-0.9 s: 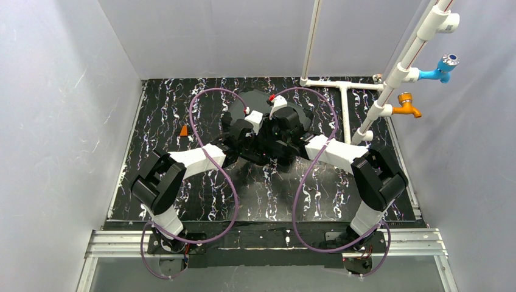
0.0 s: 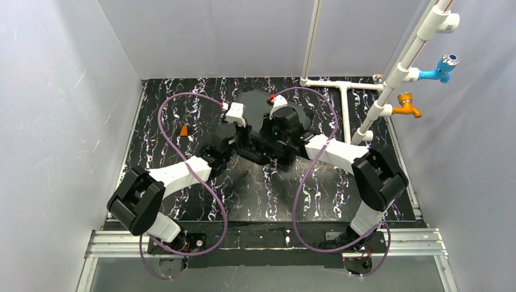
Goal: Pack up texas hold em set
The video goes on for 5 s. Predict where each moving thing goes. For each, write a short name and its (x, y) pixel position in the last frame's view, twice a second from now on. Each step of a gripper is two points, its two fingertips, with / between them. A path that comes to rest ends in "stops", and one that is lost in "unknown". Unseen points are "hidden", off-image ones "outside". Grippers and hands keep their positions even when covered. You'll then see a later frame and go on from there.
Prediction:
left gripper: (243, 136)/(248, 139) (241, 147)/(246, 150) (249, 150)/(253, 153) (252, 148)/(257, 150) (252, 145)/(257, 148) (249, 142)/(254, 145) (244, 138)/(250, 142) (233, 136)/(240, 140) (216, 142)/(228, 147) (192, 148)/(220, 153) (164, 144)/(203, 152)
right gripper: (267, 136)/(272, 140) (267, 135)/(272, 140) (269, 135)/(274, 139) (270, 134)/(274, 139) (271, 134)/(276, 138) (273, 133)/(278, 138) (275, 133)/(280, 137) (273, 135)/(277, 140) (272, 126)/(278, 134) (268, 114)/(277, 129) (273, 108)/(282, 126)

